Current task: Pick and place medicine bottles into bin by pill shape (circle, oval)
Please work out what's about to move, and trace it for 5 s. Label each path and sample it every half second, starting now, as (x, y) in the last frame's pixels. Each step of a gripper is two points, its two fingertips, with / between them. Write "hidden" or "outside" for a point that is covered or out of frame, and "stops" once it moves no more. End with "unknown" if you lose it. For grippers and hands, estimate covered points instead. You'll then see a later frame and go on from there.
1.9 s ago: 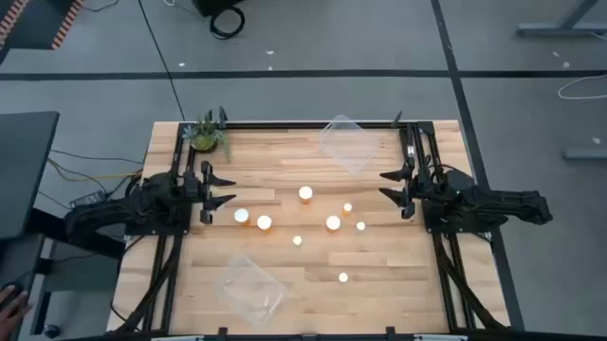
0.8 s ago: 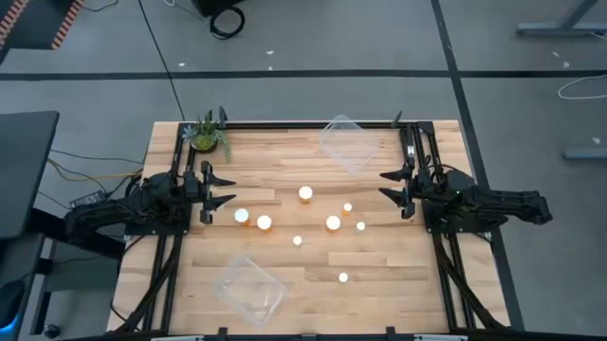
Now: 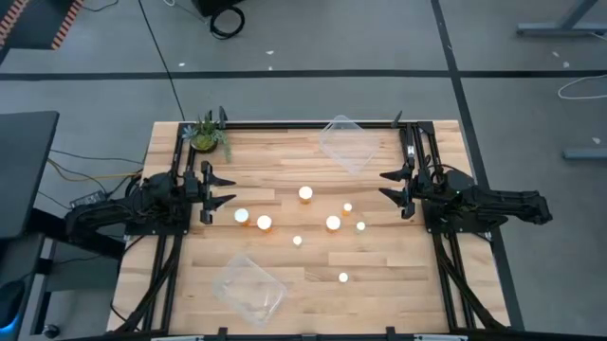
robot's left gripper: (236, 183)/(236, 195) (236, 183)/(236, 195) (236, 183)/(234, 193) (236, 183)/(235, 192) (237, 181)/(238, 189) (244, 190)/(245, 198) (241, 198)/(242, 207) (238, 195)/(240, 204) (238, 194)/(240, 203) (240, 198)/(243, 206) (231, 198)/(234, 206)

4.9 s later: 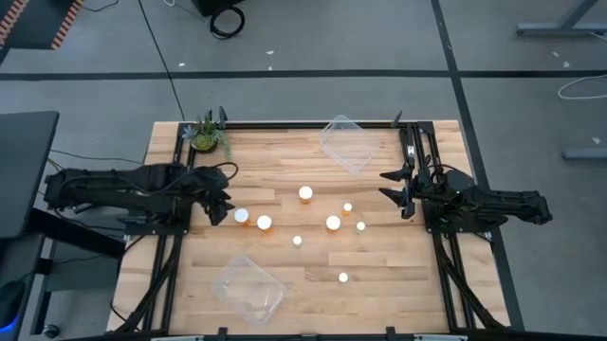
robot's left gripper: (231, 198)/(235, 207) (227, 201)/(231, 210) (224, 206)/(230, 220) (225, 215)/(230, 229) (226, 212)/(232, 227) (225, 214)/(231, 229) (233, 212)/(240, 227) (240, 208)/(247, 223) stops

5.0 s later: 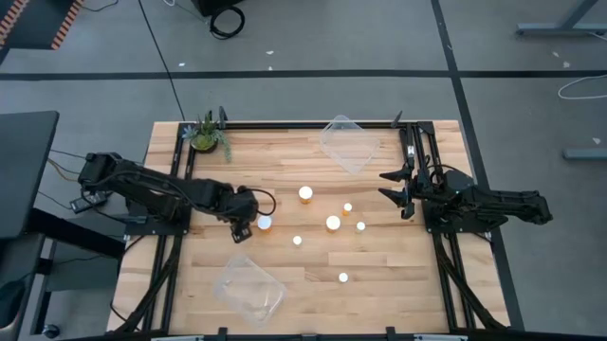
large amber pill bottle with white cap: hidden hidden (249, 229) (252, 248) (258, 272) (264, 293) (272, 300) hidden hidden hidden hidden
robot's left gripper: (242, 211)/(247, 223) (244, 211)/(249, 223) (246, 223)/(250, 235) (254, 241)/(258, 254) (249, 261)/(254, 273) (261, 286)/(264, 298) (270, 293)/(273, 305) (265, 284)/(270, 300) (255, 292)/(261, 307) (252, 295)/(260, 309) (255, 302)/(264, 315)

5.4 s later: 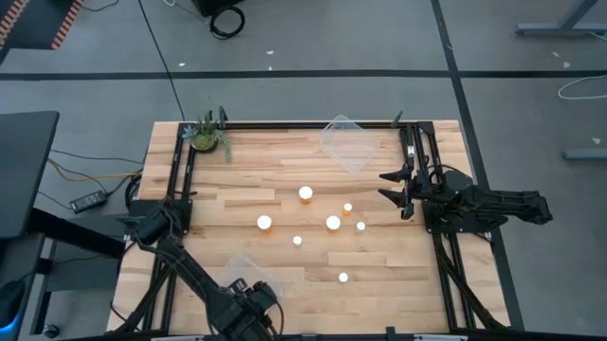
robot's left gripper: (257, 305)/(265, 318) (255, 306)/(264, 320) (249, 304)/(260, 323) (251, 303)/(261, 322) (252, 297)/(262, 315) (253, 277)/(262, 295) (258, 247)/(266, 265) (246, 225)/(251, 242) (239, 216)/(246, 228) (249, 219)/(257, 232) (256, 220)/(266, 236)

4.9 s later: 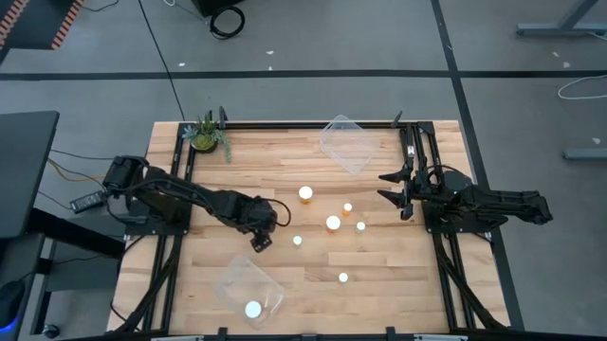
robot's left gripper: (255, 221)/(265, 237) (263, 215)/(273, 232) (265, 217)/(271, 229) (266, 215)/(273, 228) (268, 228)/(273, 241) (263, 251)/(268, 265) (252, 269)/(259, 282) (245, 278)/(253, 291) (244, 281)/(251, 294) (234, 285)/(242, 298) (228, 287)/(237, 300)

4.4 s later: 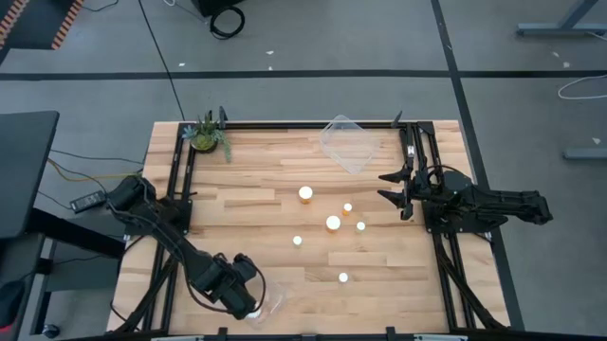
robot's left gripper: (235, 284)/(243, 297) (229, 287)/(237, 300) (227, 286)/(237, 300) (231, 283)/(241, 298) (250, 265)/(257, 279) (267, 245)/(273, 257) (280, 236)/(285, 250) (293, 232)/(299, 249) (297, 231)/(301, 245) (298, 230)/(301, 238) (308, 223)/(310, 231)

